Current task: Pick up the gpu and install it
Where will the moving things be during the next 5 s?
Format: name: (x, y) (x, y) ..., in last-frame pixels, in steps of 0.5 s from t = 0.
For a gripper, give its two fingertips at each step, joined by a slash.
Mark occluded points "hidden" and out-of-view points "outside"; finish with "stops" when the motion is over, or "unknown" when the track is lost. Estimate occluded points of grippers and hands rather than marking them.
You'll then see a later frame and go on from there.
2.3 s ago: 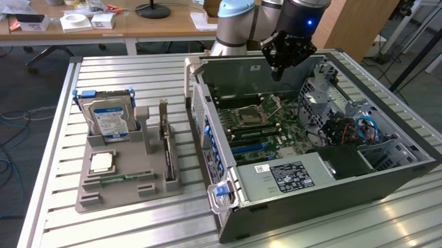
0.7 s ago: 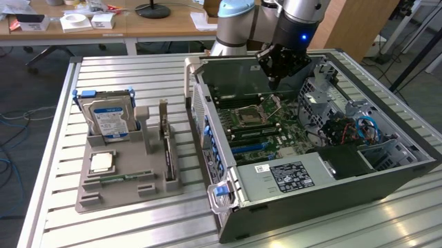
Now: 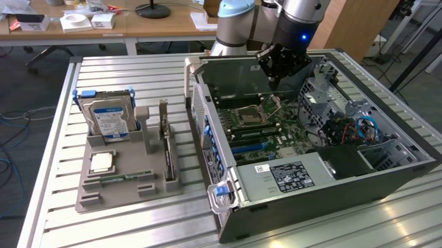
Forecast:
gripper: (272, 87)/(272, 87) (272, 87)/(272, 87) (273, 84)/(273, 84) (275, 78)/(275, 78) (276, 76)/(276, 76) (276, 76)/(276, 76) (276, 76)/(276, 76) (276, 76)/(276, 76) (278, 78)/(277, 78) (280, 82)/(280, 82) (283, 86)/(283, 86)

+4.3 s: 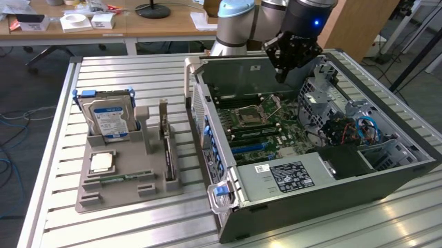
gripper: (279, 81)/(279, 81) (282, 85)/(282, 85) (284, 88)/(284, 88) (285, 88)/(284, 88) (290, 88)/(290, 88) (298, 87)/(298, 87) (300, 84)/(299, 84) (297, 81)/(297, 81) (297, 81)/(297, 81) (296, 79)/(296, 79) (294, 76)/(294, 76)

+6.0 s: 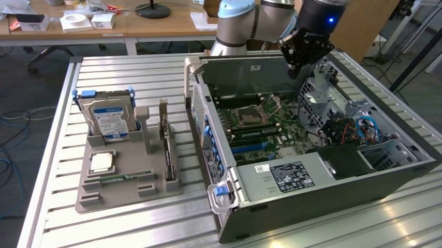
gripper: (290, 76)/(290, 76) (281, 77)/(281, 77) (273, 77)/(273, 77) (265, 78)/(265, 78) (265, 78)/(265, 78) (268, 84)/(268, 84) (273, 92)/(273, 92) (270, 92)/(270, 92) (260, 93)/(260, 93) stops

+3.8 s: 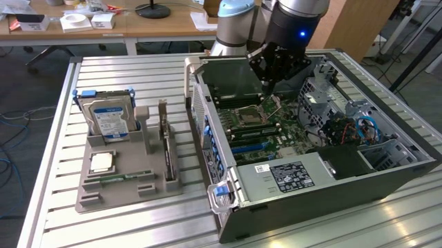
gripper: (264, 92)/(264, 92) (257, 93)/(257, 93) (257, 93)/(257, 93) (263, 92)/(263, 92) (265, 91)/(265, 91) (264, 88)/(264, 88) (266, 85)/(266, 85) (272, 84)/(272, 84) (280, 82)/(280, 82) (289, 81)/(289, 81) (294, 84)/(294, 84)

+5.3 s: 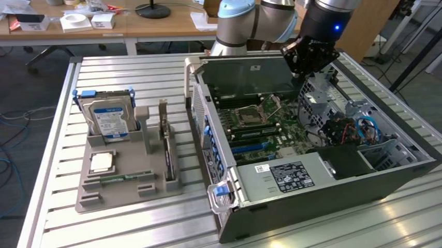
gripper: (295, 84)/(295, 84) (294, 84)/(294, 84) (286, 85)/(286, 85) (277, 86)/(277, 86) (277, 91)/(277, 91) (284, 94)/(284, 94) (291, 93)/(291, 93) (291, 90)/(291, 90) stops

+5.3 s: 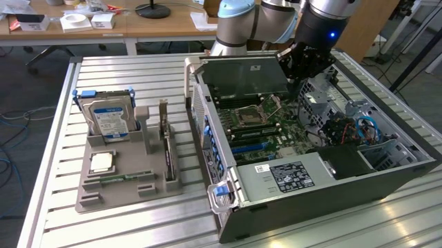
gripper: (290, 90)/(290, 90) (289, 92)/(289, 92) (287, 95)/(287, 95) (286, 98)/(286, 98) (286, 99)/(286, 99) (286, 99)/(286, 99) (287, 96)/(287, 96) (289, 90)/(289, 90) (292, 83)/(292, 83) stops

